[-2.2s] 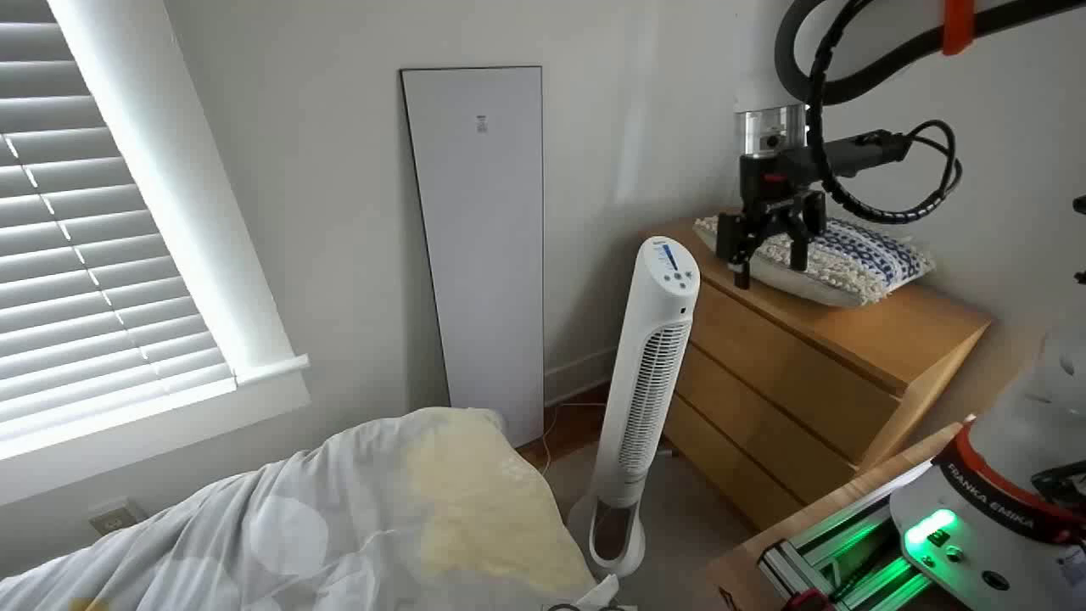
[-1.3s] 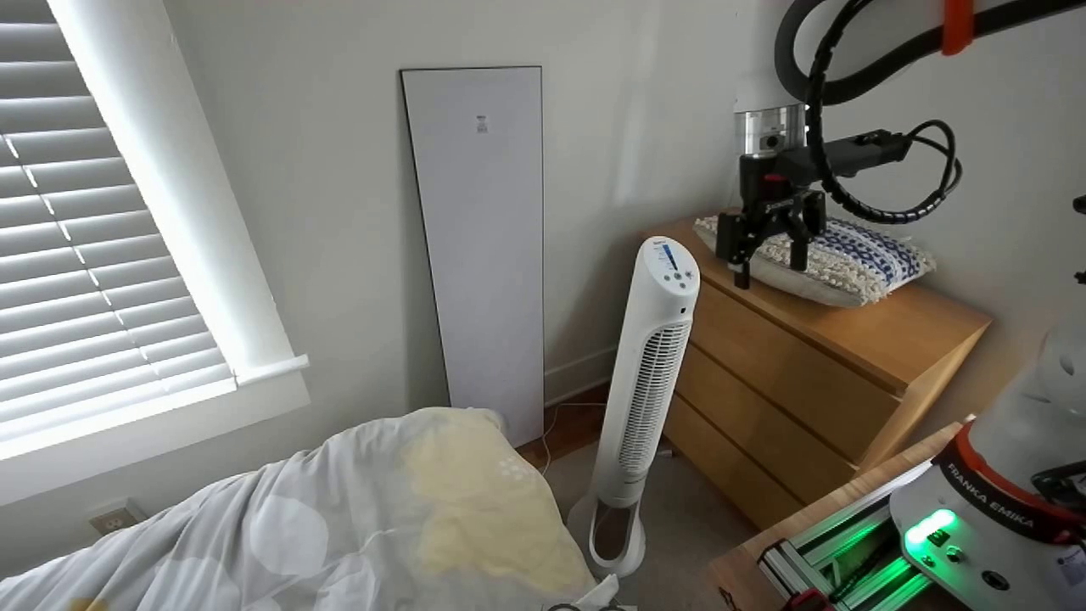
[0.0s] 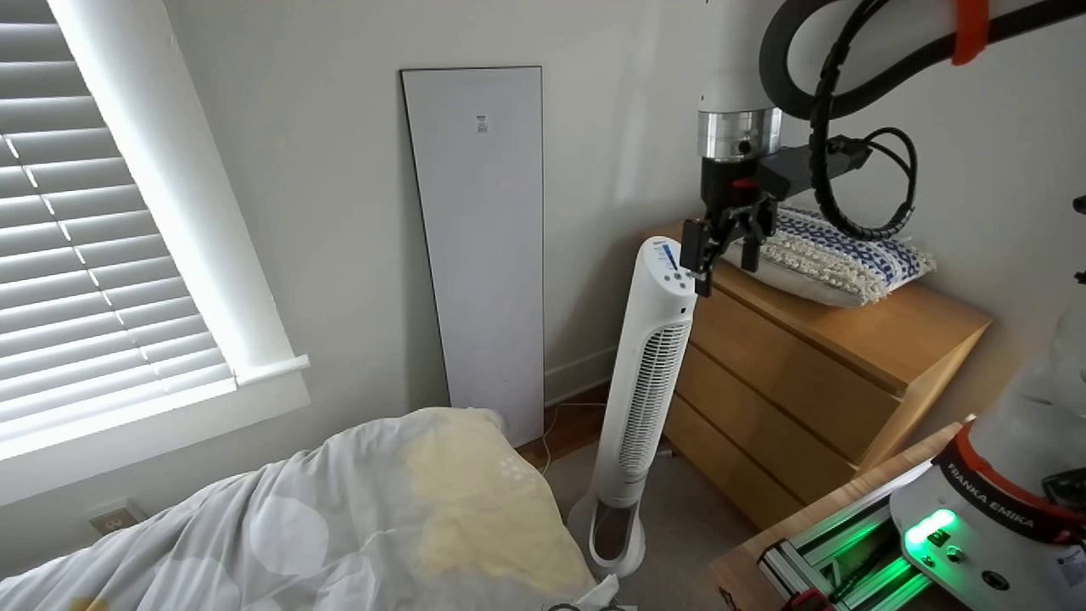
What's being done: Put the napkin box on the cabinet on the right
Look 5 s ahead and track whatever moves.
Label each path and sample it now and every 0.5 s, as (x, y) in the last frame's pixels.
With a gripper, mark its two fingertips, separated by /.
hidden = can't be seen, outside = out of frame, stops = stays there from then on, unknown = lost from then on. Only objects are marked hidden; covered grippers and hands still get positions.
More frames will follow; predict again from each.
gripper: (748, 269)/(705, 293) (742, 269)/(702, 293) (742, 269)/(702, 293) (742, 269)/(701, 293) (741, 269)/(701, 293) (698, 294)/(666, 320) (628, 364)/(608, 393) (620, 448)/(616, 480) (611, 450)/(609, 482) (580, 502)/(588, 533) (578, 569)/(587, 597)

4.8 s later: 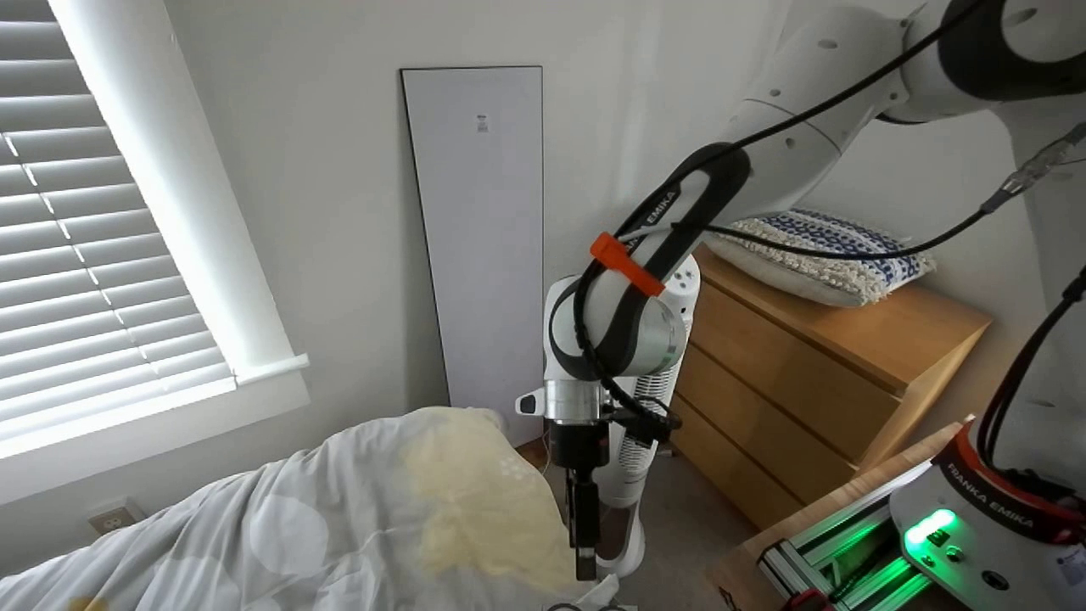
scallop-patterned napkin box: (596, 604) (596, 604) (596, 604) (596, 604) (604, 603) (659, 579) (713, 505) (735, 429) (711, 393) (746, 345) (824, 314)
gripper: (579, 545)/(588, 575) (575, 599)/outside outside outside outside (635, 594)/(634, 595) (717, 474)/(716, 476) (720, 425)/(719, 427) (682, 386)/(681, 387) (723, 309)/(722, 309) (801, 281)/(799, 281)

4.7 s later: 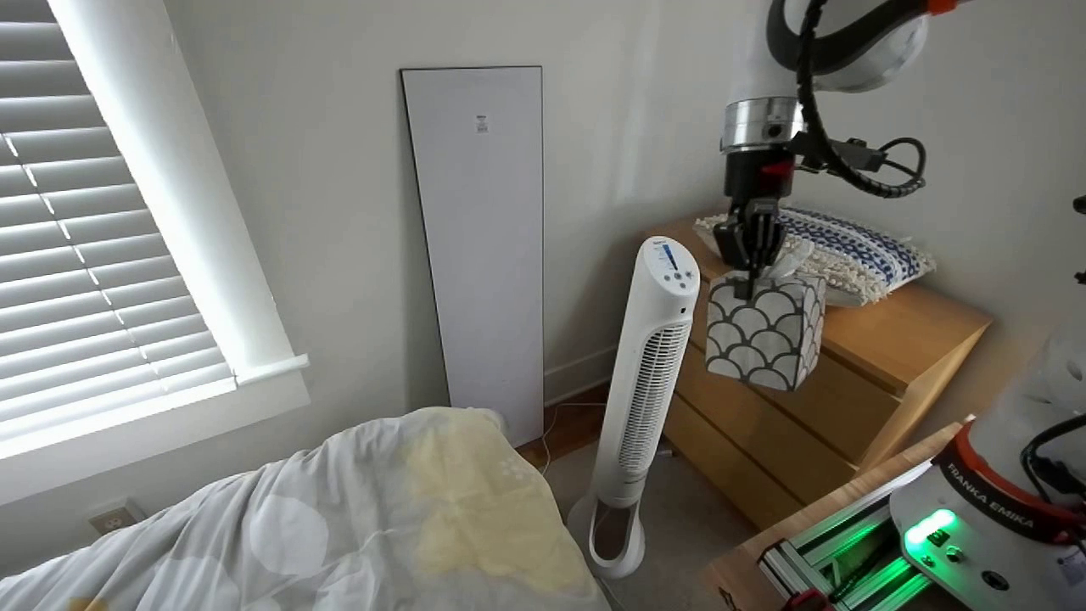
scallop-patterned napkin box: (765, 328) (853, 308) (900, 296) (906, 288) (902, 281) (915, 307) (934, 318) (931, 318) (908, 319) (894, 321) (894, 321)
gripper: (747, 298)/(745, 298) (833, 277)/(831, 277) (883, 256)/(880, 256) (880, 256)/(878, 256) (881, 237)/(879, 237) (900, 268)/(898, 267) (928, 281)/(926, 280) (930, 279)/(929, 278) (910, 280)/(906, 277) (910, 280)/(885, 264) (908, 248)/(862, 230)

